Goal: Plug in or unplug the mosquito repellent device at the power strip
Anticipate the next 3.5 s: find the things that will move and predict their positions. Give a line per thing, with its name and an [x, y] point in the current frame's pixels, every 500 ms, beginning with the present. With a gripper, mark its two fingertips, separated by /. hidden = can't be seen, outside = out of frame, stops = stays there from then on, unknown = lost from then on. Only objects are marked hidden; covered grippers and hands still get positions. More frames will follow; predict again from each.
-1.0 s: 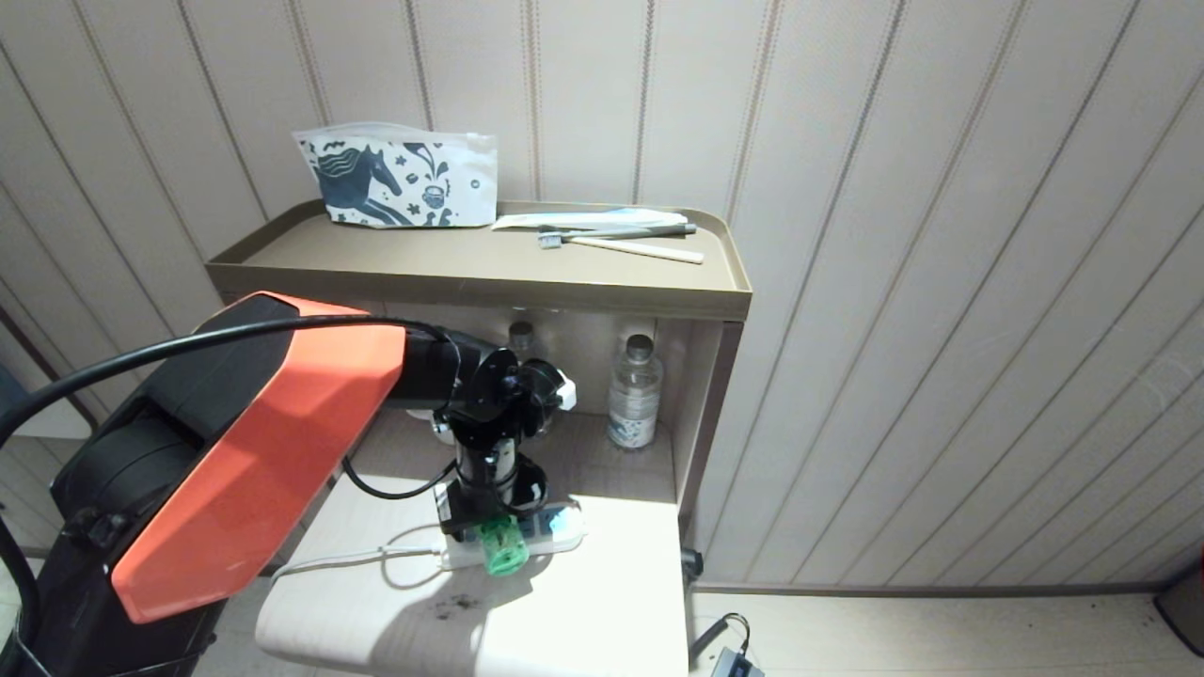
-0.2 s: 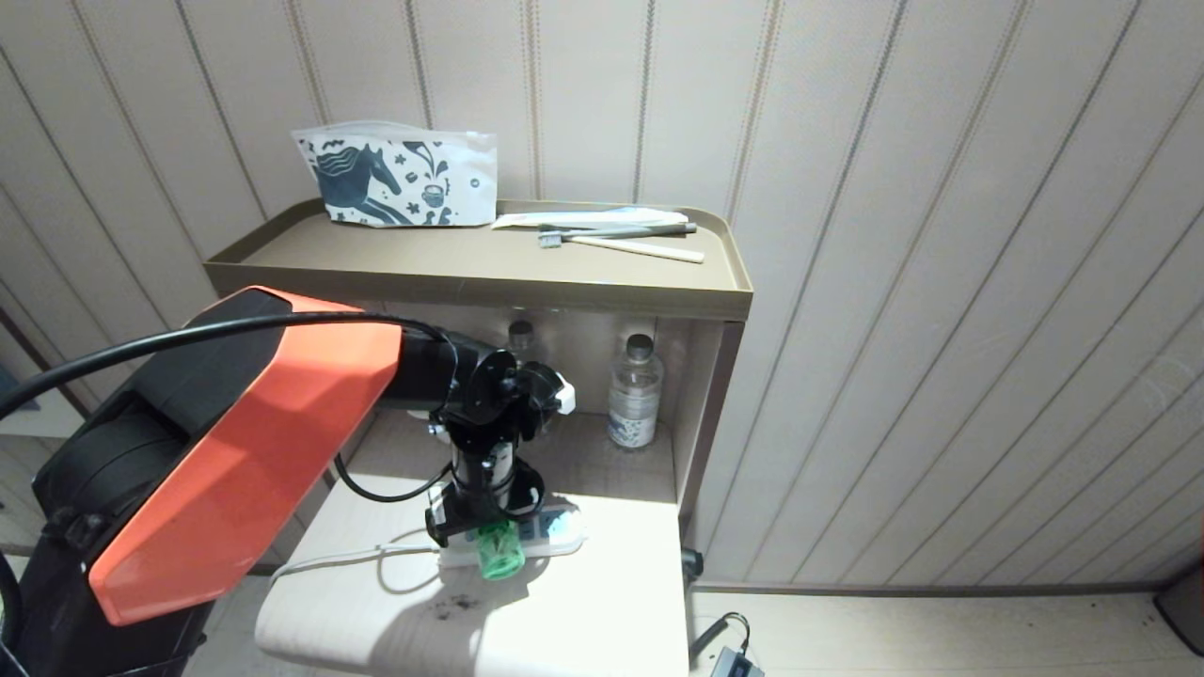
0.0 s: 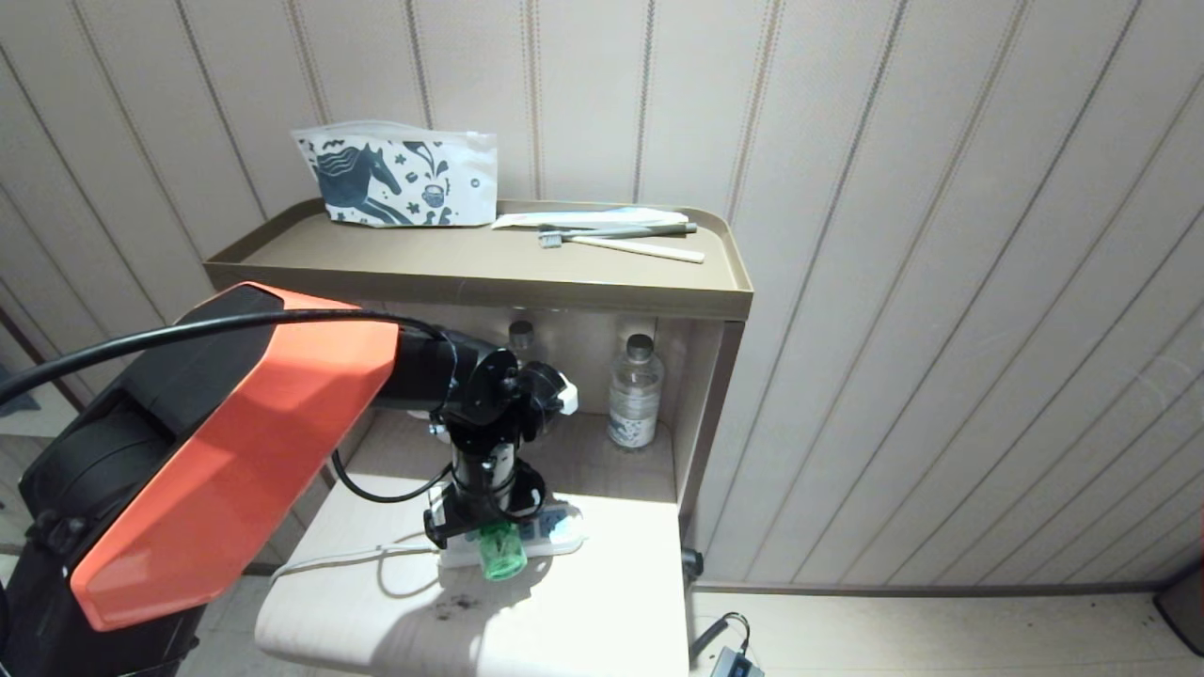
robot's left gripper: [447, 545]/[529, 523] [447, 543]/[534, 521] [439, 529]/[539, 503] [427, 501]/[480, 491] [256, 523]/[259, 522] [43, 659]/[46, 659] outside outside

